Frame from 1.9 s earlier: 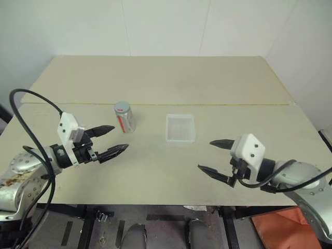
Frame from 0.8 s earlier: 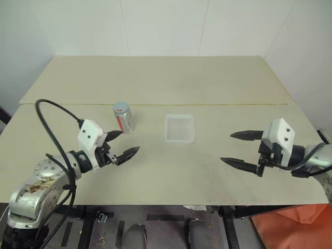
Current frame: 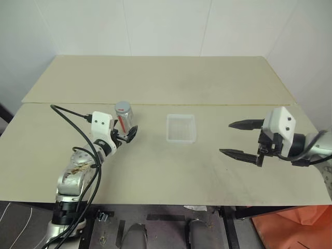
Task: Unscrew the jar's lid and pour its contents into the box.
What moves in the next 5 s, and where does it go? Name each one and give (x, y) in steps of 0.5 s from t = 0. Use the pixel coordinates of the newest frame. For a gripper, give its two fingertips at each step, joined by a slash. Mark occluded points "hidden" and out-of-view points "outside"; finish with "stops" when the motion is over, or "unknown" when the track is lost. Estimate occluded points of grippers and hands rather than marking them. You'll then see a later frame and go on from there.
silver jar with red stripe: (125, 118) (127, 118) (131, 117) (139, 112) (161, 116) (167, 117) (163, 118) (159, 119) (156, 118) stops
grey lid with red mark: (122, 107) (125, 106) (129, 106) (136, 98) (160, 101) (165, 102) (162, 103) (158, 104) (155, 103) stops
left gripper: (118, 120)/(137, 126) (118, 114)/(140, 117) (123, 111)/(140, 114) (135, 104)/(149, 110) (160, 106)/(170, 120) (166, 106)/(176, 122) (163, 108)/(174, 123) (160, 109)/(170, 123) (157, 109)/(167, 122) stops
right gripper: (228, 126)/(219, 150) (229, 125)/(219, 149) (226, 126)/(215, 150) (208, 108)/(198, 134) (174, 93)/(163, 117) (164, 93)/(155, 110) (165, 90)/(159, 109) (170, 82)/(166, 109) (175, 82)/(169, 108) (183, 83)/(175, 105) (181, 84)/(172, 105)

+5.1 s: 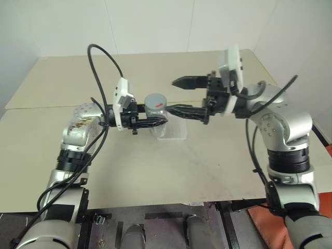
grey lid with red mark: (156, 102) (158, 102) (158, 102) (155, 101) (153, 99) (154, 97) (152, 97) (152, 99) (152, 99) (151, 102) (186, 95)
right gripper: (172, 84)/(164, 108) (151, 81)/(139, 104) (150, 86)/(139, 107) (157, 83)/(146, 106) (164, 79)/(156, 104) (153, 85)/(142, 106) (162, 88)/(152, 109) (160, 91)/(150, 115) (152, 86)/(141, 107) (148, 92)/(141, 108) (187, 87)/(176, 98)

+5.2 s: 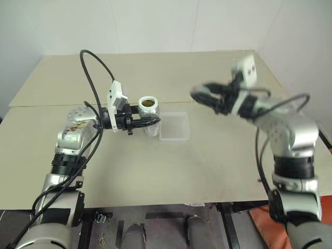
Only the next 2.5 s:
silver jar with red stripe: (150, 116) (151, 93) (166, 85) (179, 88) (159, 99) (144, 119)
grey lid with red mark: (200, 92) (216, 128) (222, 137) (225, 138) (221, 137) (217, 136)
small brown pellet: hidden hidden hidden (174, 131) (171, 135) (169, 139)
left gripper: (150, 108)/(161, 119) (147, 87)/(161, 96) (163, 81)/(176, 88) (179, 85)/(191, 90) (156, 95)/(170, 99) (137, 113)/(153, 117)
right gripper: (202, 85)/(190, 94) (218, 117)/(204, 126) (214, 113)/(201, 124) (206, 102)/(195, 115) (206, 104)/(195, 119) (207, 106)/(195, 121)

